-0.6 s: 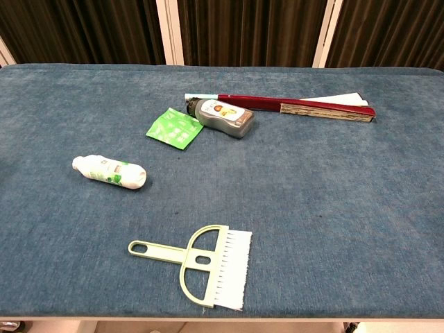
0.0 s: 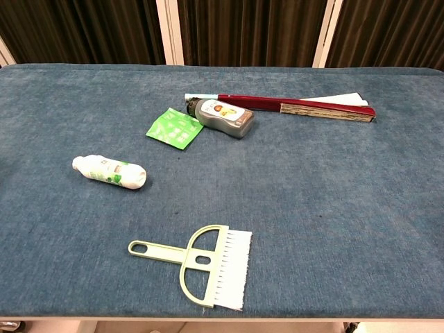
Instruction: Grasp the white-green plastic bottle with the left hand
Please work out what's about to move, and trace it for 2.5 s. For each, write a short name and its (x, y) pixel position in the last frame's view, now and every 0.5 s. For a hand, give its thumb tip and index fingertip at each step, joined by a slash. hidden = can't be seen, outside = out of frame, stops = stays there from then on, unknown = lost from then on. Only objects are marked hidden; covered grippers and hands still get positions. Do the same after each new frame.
white-green plastic bottle: (110, 172) (110, 172) (110, 172) (110, 172) (111, 170) (112, 153)
five-fingered robot hand: outside outside (76, 173)/(114, 114) (110, 181)/(130, 146) (108, 177)/(118, 158) (105, 158)/(112, 142)

